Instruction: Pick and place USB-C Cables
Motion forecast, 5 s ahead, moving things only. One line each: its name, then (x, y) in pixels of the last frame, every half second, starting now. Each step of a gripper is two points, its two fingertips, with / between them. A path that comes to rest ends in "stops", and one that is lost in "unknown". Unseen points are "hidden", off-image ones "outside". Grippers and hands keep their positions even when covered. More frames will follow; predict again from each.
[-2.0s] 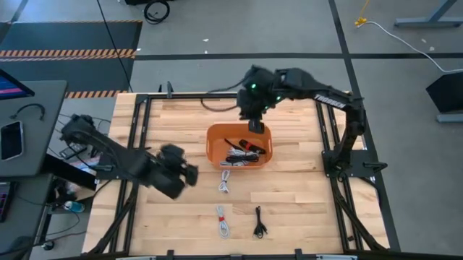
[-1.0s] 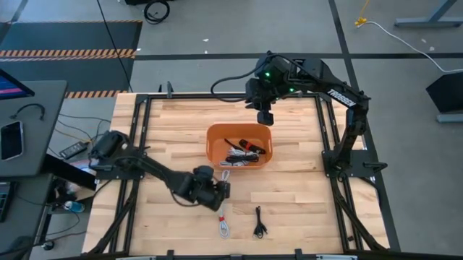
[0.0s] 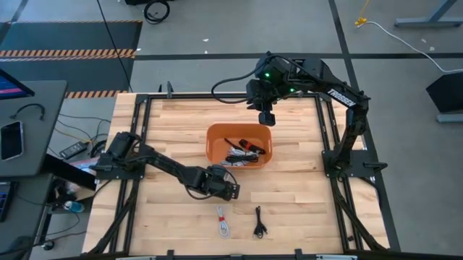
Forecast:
white cable with black tie: (224, 181) (226, 184) (204, 174) (212, 142) (229, 134) (229, 141) (231, 138) (233, 142) stops
robot's left gripper: (225, 187)/(231, 189) (229, 197)/(229, 197) (193, 183)/(193, 183) (203, 145)/(203, 145) (218, 139)/(218, 139) (219, 141)/(219, 142) (223, 137)/(223, 137) (226, 140)/(226, 141) (225, 140)/(225, 143) (228, 138)/(229, 141) (218, 162)/(220, 164)
robot's right gripper: (248, 109)/(247, 105) (248, 109)/(248, 104) (249, 109)/(249, 104) (258, 113)/(258, 109) (269, 88)/(269, 86) (302, 62)/(302, 62) (311, 63)/(311, 63) stops

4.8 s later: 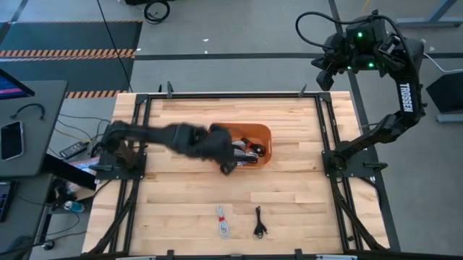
robot's left gripper: (225, 147)/(227, 149) (218, 183)/(220, 185) (216, 210)/(220, 211) (216, 225)/(227, 227) (220, 220)/(230, 218) (223, 217)/(224, 217) (216, 181)/(218, 182) (217, 122)/(218, 123) (224, 127)/(224, 129) (234, 140)/(234, 142) (224, 139)/(224, 141)
robot's right gripper: (310, 64)/(311, 63) (308, 66)/(308, 66) (306, 69)/(306, 68) (304, 71)/(304, 71) (302, 67)/(302, 67) (302, 68)/(302, 67) (299, 68)/(299, 68) (281, 66)/(282, 66) (280, 55)/(280, 55) (282, 54)/(282, 54) (279, 58)/(279, 58)

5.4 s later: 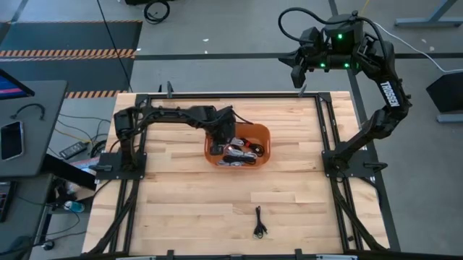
black bundled cable: (260, 223) (260, 223) (260, 223) (260, 223) (260, 223) (260, 223) (260, 223) (260, 223) (259, 224) hidden (252, 132)
orange plastic basket: (237, 145) (239, 147) (241, 140) stops
black cable with red tie: (252, 147) (254, 148) (254, 139) (254, 135) stops
robot's left gripper: (226, 143)/(226, 144) (229, 141)/(228, 148) (241, 122)/(241, 132) (226, 111)/(229, 121) (199, 104)/(207, 114) (197, 117)/(203, 130) (197, 127)/(202, 140) (197, 129)/(202, 143) (198, 129)/(201, 143) (198, 127)/(201, 141) (197, 104)/(203, 117)
robot's right gripper: (278, 59)/(278, 59) (278, 59)/(279, 59) (278, 65)/(278, 65) (284, 99)/(284, 99) (294, 163)/(294, 163) (263, 212)/(264, 211) (259, 232)/(265, 226) (255, 234)/(263, 228) (258, 233)/(260, 231) (239, 189)/(240, 187) (250, 126)/(251, 124)

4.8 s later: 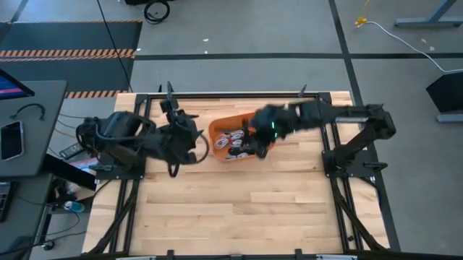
black bundled cable: (250, 139) (255, 123) (253, 130) (251, 137) (249, 143) (247, 144) (247, 144) (251, 143) (249, 142) (245, 142) (247, 145)
robot's left gripper: (198, 117)/(203, 131) (193, 84)/(202, 94) (186, 71)/(195, 79) stops
robot's right gripper: (249, 142)/(250, 140) (259, 126)/(259, 124) (257, 133)/(256, 131) (257, 145)/(256, 143) (261, 149)/(260, 148) (259, 148)/(257, 145) (252, 141)/(249, 135) (246, 135)/(244, 129) (250, 137)/(250, 130) (250, 137)/(249, 131) (250, 143)/(250, 140)

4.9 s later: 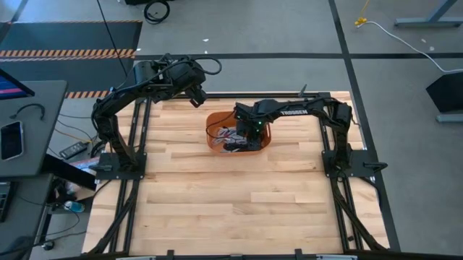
black bundled cable: (247, 144) (247, 147) (248, 149) (248, 149) (248, 149) (248, 149) (248, 149) (248, 149) (248, 149) (248, 153) (246, 159)
black cable with red tie: hidden hidden (252, 134) (252, 134) (252, 134) (252, 134) (252, 134) (252, 134) (252, 134) (254, 138) (255, 145)
robot's right gripper: (249, 143)/(249, 137) (252, 146)/(252, 146) (249, 136)/(249, 136) (258, 137)/(258, 137) (257, 144)/(257, 142) (254, 137)/(253, 132) (245, 120)/(246, 116) (237, 91)/(237, 90) (245, 102)/(245, 101) (242, 113)/(242, 113) (239, 122)/(239, 122)

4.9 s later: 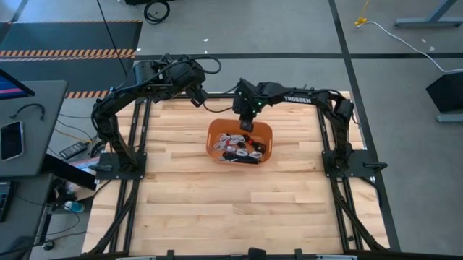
white cable with black tie: (231, 138) (231, 139) (231, 141) (231, 146) (230, 150) stops
white cable with red tie: (226, 144) (226, 145) (225, 147) (224, 153) (224, 156) stops
black bundled cable: (246, 159) (245, 160) (245, 162) (246, 167) (248, 170) stops
orange plastic basket: (239, 142) (239, 143) (239, 145) (239, 150) (239, 153) stops
black cable with red tie: (255, 144) (255, 145) (255, 147) (254, 151) stops
robot's left gripper: (188, 72)/(197, 81) (188, 73)/(196, 81) (188, 73)/(196, 81) (188, 73)/(196, 81) (188, 73)/(196, 81) (188, 72)/(197, 81) (190, 77)/(197, 86) (192, 98)/(194, 102) (179, 122)/(179, 122) (174, 157)/(174, 157) (173, 169)/(173, 169)
robot's right gripper: (239, 121)/(239, 121) (235, 114)/(235, 114) (233, 119)/(233, 119) (229, 130)/(229, 130) (227, 129)/(227, 129) (225, 130)/(225, 130) (246, 93)/(246, 93) (302, 71)/(302, 71) (344, 92)/(344, 92) (351, 123)/(351, 123) (339, 136)/(339, 136)

